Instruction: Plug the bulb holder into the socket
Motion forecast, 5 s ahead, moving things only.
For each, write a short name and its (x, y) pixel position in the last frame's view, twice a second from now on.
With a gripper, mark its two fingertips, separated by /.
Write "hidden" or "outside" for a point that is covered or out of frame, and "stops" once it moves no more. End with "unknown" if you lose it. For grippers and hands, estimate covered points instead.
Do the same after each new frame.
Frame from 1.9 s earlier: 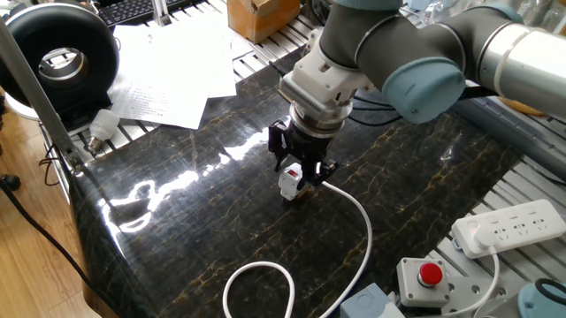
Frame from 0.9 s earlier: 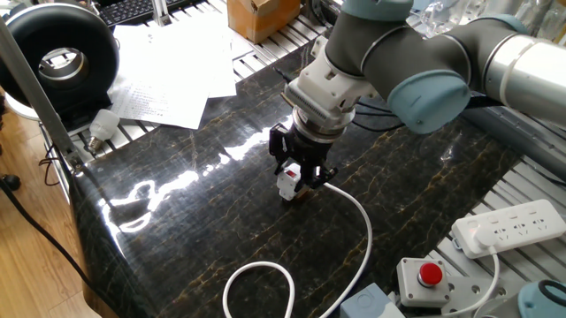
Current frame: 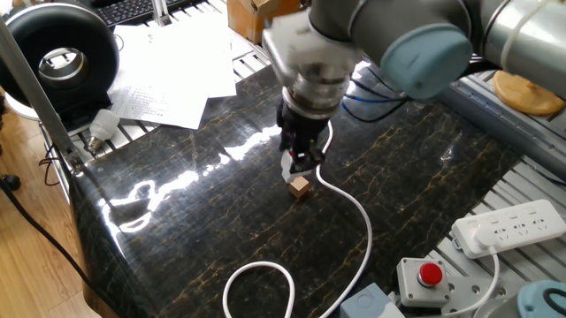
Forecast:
white bulb holder with red switch: (293, 165) (294, 162) (294, 161) (296, 160) (302, 158) (303, 158) (302, 158) (302, 157) (301, 156) (300, 143) (299, 137)
gripper: (290, 163)/(290, 162) (288, 154)/(288, 153) (287, 152)/(287, 151) (290, 152)/(291, 152) (296, 151)/(296, 151) (297, 151)/(297, 151) (294, 155)/(295, 154) (296, 151)/(296, 151) (295, 148)/(295, 147) (294, 136)/(294, 135) (291, 131)/(291, 130)

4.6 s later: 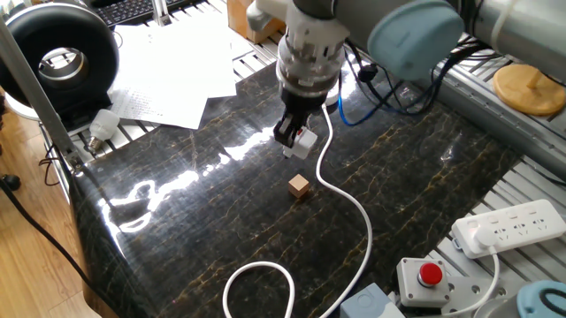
white bulb holder with red switch: (300, 143) (299, 136) (298, 128) (299, 121) (302, 110) (305, 99) (299, 112) (302, 116) (310, 104) (310, 98) (309, 95)
gripper: (294, 136)/(294, 135) (291, 131)/(291, 130) (293, 123)/(293, 122) (294, 116)/(294, 116) (299, 98)/(300, 98) (299, 90)/(300, 90) (294, 102)/(294, 101) (293, 112)/(293, 112) (303, 97)/(304, 96) (305, 90)/(305, 90) (303, 88)/(304, 88)

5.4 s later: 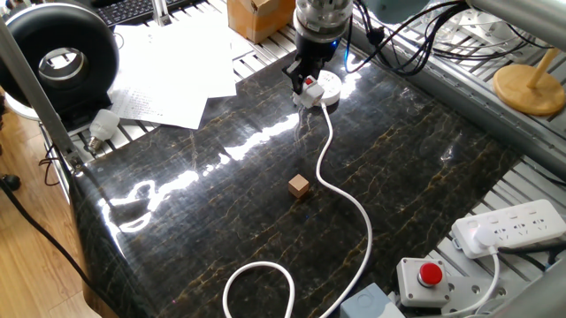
white bulb holder with red switch: (309, 93) (310, 84) (318, 71) (322, 76) (320, 85) (317, 92) (322, 89) (323, 88) (322, 83) (321, 77) (328, 64)
gripper: (304, 85)/(304, 85) (305, 78)/(305, 78) (311, 64)/(311, 64) (318, 68)/(319, 68) (314, 80)/(314, 80) (311, 87)/(311, 86) (314, 84)/(314, 83) (316, 81)/(316, 81) (314, 76)/(315, 76) (315, 72)/(315, 71) (324, 53)/(325, 52)

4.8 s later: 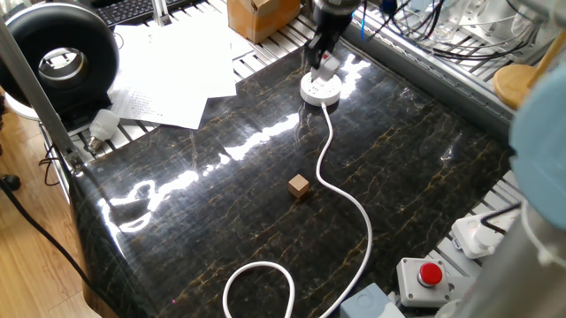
white bulb holder with red switch: (325, 67) (333, 58) (337, 57) (339, 61) (341, 66) (344, 71) (346, 75) (347, 73) (344, 72) stops
gripper: (319, 63)/(319, 62) (329, 45)/(329, 45) (332, 50)/(332, 50) (334, 54)/(334, 54) (336, 61)/(336, 61) (340, 68)/(340, 68) (342, 70)/(342, 70) (344, 66)/(344, 66) (341, 65)/(341, 65) stops

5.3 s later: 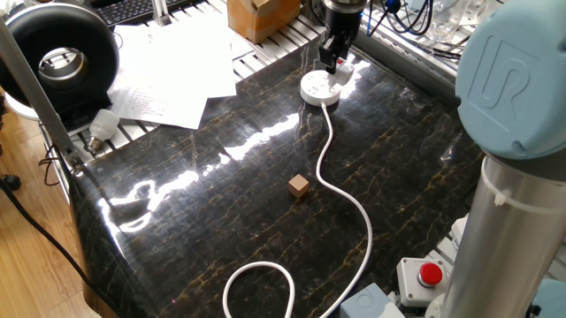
gripper: (337, 66)/(337, 66) (338, 66)/(338, 66) (338, 67)/(338, 67) (336, 68)/(337, 68) (334, 69)/(334, 68) (332, 70)/(332, 69) (330, 71)/(330, 70) (329, 72)/(330, 71) (325, 74)/(330, 70) stops

